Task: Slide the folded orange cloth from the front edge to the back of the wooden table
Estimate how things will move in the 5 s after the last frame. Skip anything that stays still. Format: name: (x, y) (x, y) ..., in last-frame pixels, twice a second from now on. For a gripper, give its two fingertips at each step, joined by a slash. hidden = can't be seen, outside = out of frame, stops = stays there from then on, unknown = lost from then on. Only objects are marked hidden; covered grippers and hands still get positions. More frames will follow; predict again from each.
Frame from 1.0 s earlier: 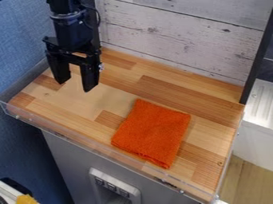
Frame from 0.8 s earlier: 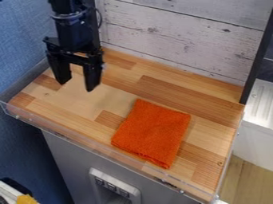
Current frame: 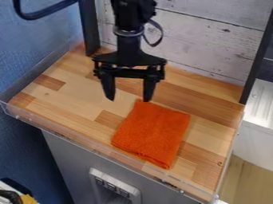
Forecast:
folded orange cloth: (151, 132) (151, 132) (151, 132) (151, 132) (150, 126) (146, 109) (143, 89) (140, 83) (139, 80) (138, 79) (135, 80)
black robot gripper: (111, 100)/(146, 101) (138, 103)/(168, 102) (163, 122)/(171, 121) (165, 138)/(171, 138) (162, 135)/(168, 135) (155, 117)/(160, 118) (148, 98)/(154, 98) (145, 91)/(150, 92) (143, 89)/(148, 90) (141, 89)/(147, 90) (136, 89)/(145, 91)

